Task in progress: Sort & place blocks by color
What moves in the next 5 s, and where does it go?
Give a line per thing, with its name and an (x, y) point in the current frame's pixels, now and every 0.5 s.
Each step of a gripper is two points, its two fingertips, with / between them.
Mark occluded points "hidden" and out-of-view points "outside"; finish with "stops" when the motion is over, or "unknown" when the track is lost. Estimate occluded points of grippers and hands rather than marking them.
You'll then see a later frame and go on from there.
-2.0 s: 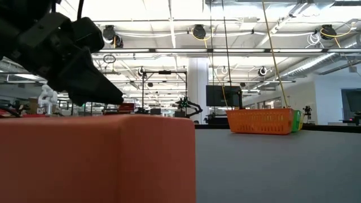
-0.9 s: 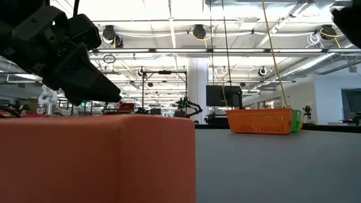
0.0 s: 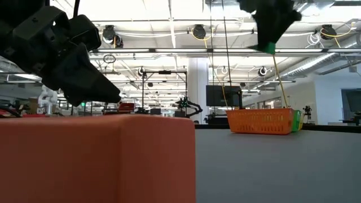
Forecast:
green block: (263, 48) (265, 81) (275, 98) (279, 104) hidden hidden hidden hidden hidden hidden hidden
small red block: hidden hidden hidden hidden hidden hidden hidden hidden hidden (127, 109) (186, 37)
robot's left gripper: (119, 99)/(117, 94) (111, 114)/(111, 111) (147, 96)/(147, 92) (144, 107)/(145, 105) (138, 93)/(137, 87) (104, 37)/(97, 27) (88, 99)/(74, 84) (79, 134)/(68, 136) (89, 136)/(85, 136) (131, 113)/(131, 112) (187, 39)/(189, 32)
robot's right gripper: (264, 51)/(269, 51) (261, 82)/(266, 82) (281, 105)/(284, 104) (277, 103)/(281, 102) (263, 103)/(269, 101) (242, 97)/(247, 96) (237, 94)/(241, 94) (238, 94)/(241, 94) (237, 94)/(242, 94) (230, 86)/(233, 88) (219, 28)/(212, 25)

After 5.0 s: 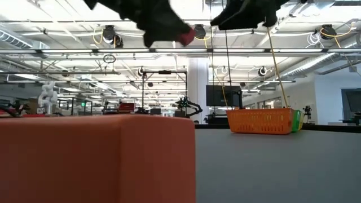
small red block: (186, 37) (200, 6) (207, 8) (208, 4) (216, 8) (218, 10) hidden hidden hidden hidden hidden
robot's left gripper: (187, 39)/(189, 32) (201, 10)/outside (208, 12)/(209, 1) (209, 5)/outside (216, 16)/(217, 5) (213, 22)/(214, 8) (182, 19)/(181, 7) (163, 50)/(165, 47) (157, 74)/(158, 71) (153, 78)/(154, 76) (161, 60)/(162, 55)
robot's right gripper: (219, 28)/(212, 25) (215, 7)/outside (211, 10)/outside (210, 9)/outside (207, 11)/(209, 2) (209, 19)/(211, 13) (232, 46)/(235, 43) (259, 80)/(263, 78) (269, 92)/(274, 90) (269, 92)/(278, 89) (227, 59)/(232, 66)

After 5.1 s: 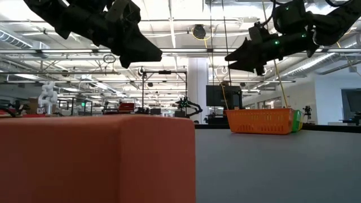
robot's left gripper: (161, 58)/(162, 53) (145, 63)/(146, 58) (85, 78)/(88, 73) (42, 92)/(46, 90) (87, 83)/(93, 77) (89, 91)/(108, 80) (60, 85)/(70, 83) outside/(21, 83) outside/(20, 123) outside/(16, 139) (23, 129)/(33, 129)
robot's right gripper: (225, 59)/(229, 66) (203, 68)/(205, 76) (184, 82)/(188, 91) (183, 90)/(188, 98) (181, 81)/(187, 88) (188, 42)/(196, 51) (191, 31)/(197, 45) (193, 43)/(200, 54) (193, 47)/(200, 55) (193, 47)/(200, 55) (194, 51)/(201, 58)

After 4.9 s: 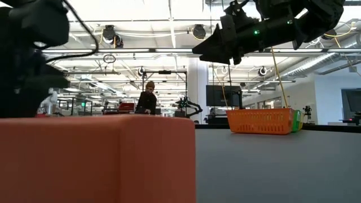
red cube: hidden (139, 60) (177, 32) (180, 24) (182, 18) (183, 16) (183, 14) (186, 12) (202, 45) (225, 77) (253, 93)
robot's left gripper: (12, 132)/(24, 133) (139, 67)/(145, 60) (179, 37)/(182, 26) (186, 24)/(187, 12) (187, 19)/(188, 7) (187, 21)/(188, 8) (187, 22)/(188, 7) (182, 26)/(185, 6) (167, 19)/(169, 1) (163, 17)/outside (156, 23)/(156, 3)
robot's right gripper: (193, 51)/(201, 58) (192, 41)/(195, 47) outside/(196, 1) outside (181, 11)/(187, 9) (171, 21)/(180, 17) (173, 23)/(180, 19) (175, 23)/(183, 17) (192, 44)/(203, 38) (232, 89)/(244, 82) (254, 96)/(267, 91)

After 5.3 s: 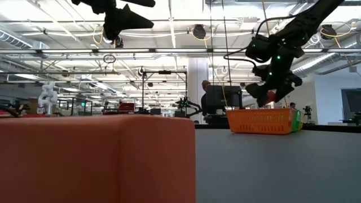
red cube: (269, 97) (273, 105) hidden hidden hidden hidden hidden hidden hidden hidden hidden
flat orange block: hidden hidden hidden hidden hidden hidden hidden (2, 116) (99, 76) (179, 43) (206, 32)
robot's left gripper: (154, 24)/(154, 5) (153, 24)/(154, 4) (138, 25)/(133, 3) (98, 31)/(89, 3) (17, 43)/outside outside outside outside (121, 66)/(120, 62) (202, 53)/(204, 48) (224, 29)/(225, 24)
robot's right gripper: (261, 105)/(274, 101) (263, 108)/(279, 103) (247, 104)/(262, 102) (198, 54)/(205, 65) (198, 19)/(202, 39) (206, 2)/(207, 28) (207, 10)/(210, 34) (211, 20)/(213, 42) (211, 21)/(212, 42) (222, 16)/(231, 23) (210, 9)/(215, 25)

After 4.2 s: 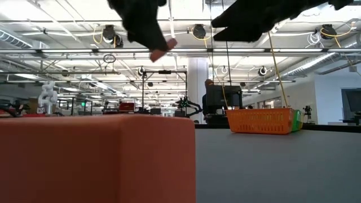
flat orange block: (164, 50) (190, 39) (216, 28) (223, 21) (224, 13) (223, 13) (220, 20) (221, 17) (223, 9) (224, 5) (225, 4)
robot's left gripper: (164, 54)/(166, 51) (217, 44)/(219, 39) (224, 28)/(225, 23) (224, 27)/(226, 21) (226, 22)/(228, 16) (226, 18)/(228, 12) (217, 37)/(218, 33) (222, 19)/(224, 13) (225, 9)/(227, 2) (226, 4)/outside (227, 3)/outside
robot's right gripper: (212, 25)/(214, 40) (221, 20)/(230, 29) (206, 19)/(211, 31) (209, 12)/(212, 23) outside/(214, 10) outside/(213, 1) outside outside outside/(230, 0) outside outside/(219, 2)

